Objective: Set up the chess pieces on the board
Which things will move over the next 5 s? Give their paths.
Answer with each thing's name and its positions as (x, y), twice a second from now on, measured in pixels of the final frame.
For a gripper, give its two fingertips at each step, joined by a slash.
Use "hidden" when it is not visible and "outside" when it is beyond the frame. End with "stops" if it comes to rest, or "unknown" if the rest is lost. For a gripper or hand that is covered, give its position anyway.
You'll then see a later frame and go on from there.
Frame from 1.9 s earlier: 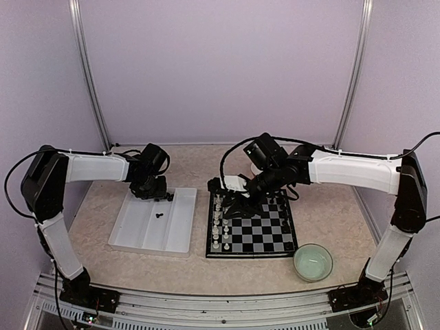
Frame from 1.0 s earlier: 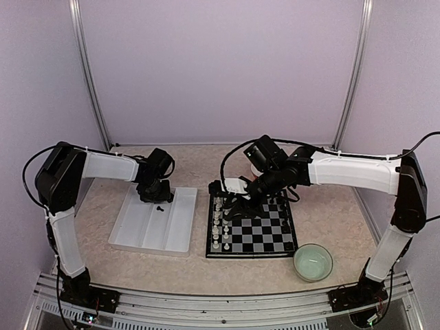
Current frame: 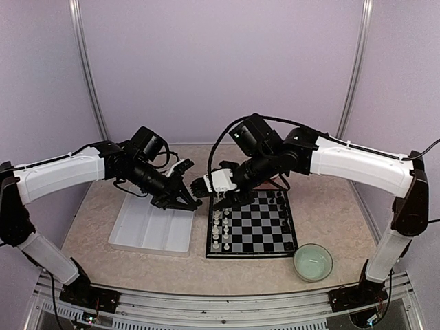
black chess knight: (199, 203) hidden hidden (208, 160) hidden hidden hidden hidden hidden hidden hidden
robot's left gripper: (195, 207)/(195, 207) (202, 213)/(203, 212) (207, 213)/(207, 213) (203, 185)/(207, 184) (220, 171)/(226, 177) (223, 179)/(228, 191) (238, 193)/(240, 204) (235, 199)/(237, 208) (234, 208)/(235, 210) (247, 214)/(248, 216) (276, 220)/(277, 221)
robot's right gripper: (212, 210)/(205, 192) (211, 221)/(204, 205) (209, 216)/(205, 206) (215, 203)/(214, 198) (225, 195)/(223, 191) (231, 204)/(228, 200) (234, 207)/(231, 204) (235, 213)/(232, 210) (237, 221)/(231, 215) (277, 214)/(272, 202) (314, 198)/(317, 188)

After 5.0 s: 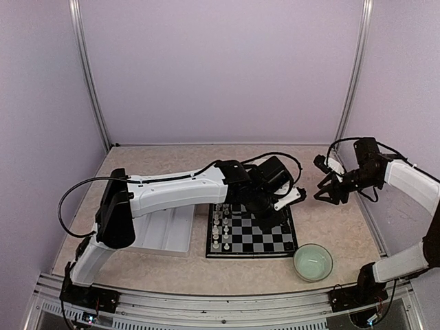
robot's left gripper: (277, 221)/(278, 222) (282, 233)/(282, 234) (282, 237)/(282, 237) (282, 237)/(282, 238) (281, 237)/(282, 238) (282, 237)/(284, 241) (277, 236)/(281, 243) (278, 237)/(278, 237) (281, 241)/(281, 241) (282, 240)/(282, 240) (247, 186)/(267, 209)
robot's right gripper: (315, 197)/(319, 187) (316, 189)/(322, 181) (315, 190)/(321, 181) (315, 190)/(321, 182) (314, 190)/(320, 182) (314, 190)/(320, 182) (314, 190)/(320, 182) (314, 190)/(319, 182) (314, 190)/(319, 182) (313, 191)/(319, 182) (314, 177)/(320, 168)

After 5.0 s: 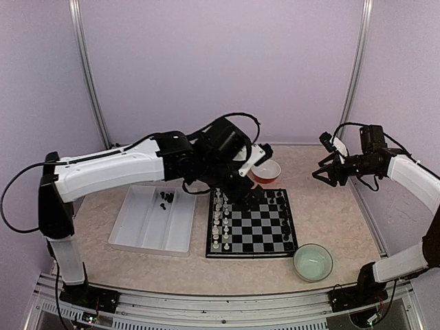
black chess pawn: (169, 199) (169, 199) (169, 199) hidden hidden hidden hidden (177, 195) (211, 191) (228, 190) (229, 189)
robot's left gripper: (242, 180)/(263, 203) (153, 130)/(184, 141) (151, 183)/(160, 185) (163, 199)/(169, 201) (168, 198)/(174, 200) (168, 199)/(173, 201) (166, 202)/(169, 203) (180, 186)/(182, 187) (218, 191)/(220, 194) (225, 190)/(227, 193) (226, 191)/(229, 194)
robot's right gripper: (313, 175)/(320, 165) (306, 151)/(317, 135) (302, 175)/(307, 168) (303, 192)/(308, 184) (304, 192)/(309, 183) (303, 193)/(308, 184) (303, 192)/(307, 184) (280, 166)/(282, 157) (241, 178)/(240, 173) (231, 189)/(230, 185) (228, 189)/(228, 188)

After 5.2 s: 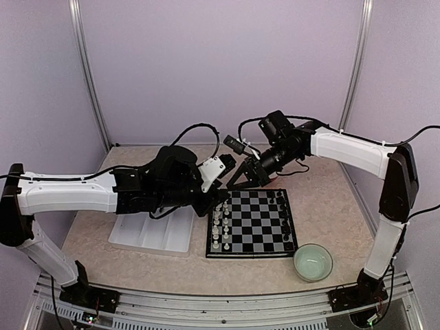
black chess pawn: (229, 188) (255, 198) (268, 205) (273, 207) stops
robot's left gripper: (221, 185)/(229, 196) (168, 170)/(180, 180) (160, 172)/(172, 180) (162, 174)/(174, 183) (163, 176)/(175, 184) (156, 178)/(168, 182) (153, 203)/(161, 204) (158, 202)/(165, 203) (162, 205)/(166, 206) (161, 204)/(164, 205) (170, 185)/(173, 184)
robot's right gripper: (229, 188)/(229, 188) (260, 198)/(260, 198) (270, 204)/(271, 203) (275, 205)/(275, 204) (273, 205)/(273, 204) (270, 197)/(272, 192) (277, 187)/(280, 181) (278, 190)/(281, 184) (277, 191)/(280, 185) (273, 187)/(276, 181) (207, 194)/(206, 185)

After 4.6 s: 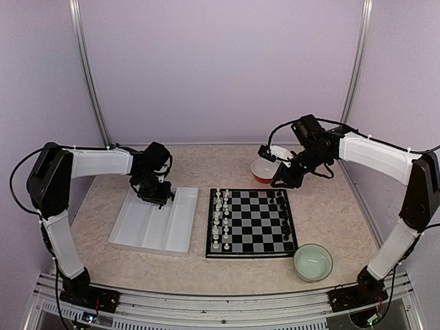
robot's left gripper: (162, 202)/(165, 203) (170, 185)/(173, 184) (176, 192)/(179, 190) (181, 191)/(183, 189) (185, 192)/(187, 190) (173, 182)/(178, 180) (180, 180)/(186, 180) (182, 184)/(190, 185) (183, 187)/(190, 188) stops
robot's right gripper: (272, 186)/(275, 179) (202, 199)/(201, 189) (178, 202)/(175, 193) (181, 206)/(177, 198) (179, 200)/(179, 199) (191, 196)/(191, 194) (256, 172)/(257, 169) (270, 188)/(272, 186) (270, 191)/(272, 189) (271, 194)/(272, 192) (270, 196)/(271, 194)

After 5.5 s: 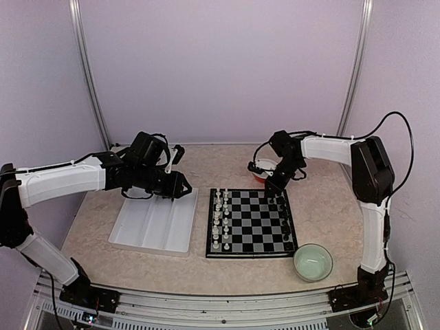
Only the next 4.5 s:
black chess pawn: hidden (269, 204) (277, 213) stops
black chess pawn: hidden hidden hidden hidden hidden hidden (168, 195) hidden (160, 243) (159, 245)
robot's left gripper: (183, 189)/(191, 190) (183, 190)/(191, 191) (183, 190)/(191, 191) (182, 192)/(190, 193) (182, 193)/(190, 194) (174, 197)/(182, 197) (159, 199)/(166, 199) (164, 194)/(173, 195) (164, 197)/(171, 198) (160, 202)/(164, 203)
robot's right gripper: (266, 195)/(267, 194) (269, 195)/(269, 194) (276, 213)/(277, 212) (274, 215)/(274, 214) (274, 214)/(275, 212) (266, 203)/(268, 198) (275, 194)/(277, 190) (280, 194)/(282, 190) (279, 196)/(281, 192) (277, 199)/(279, 195)

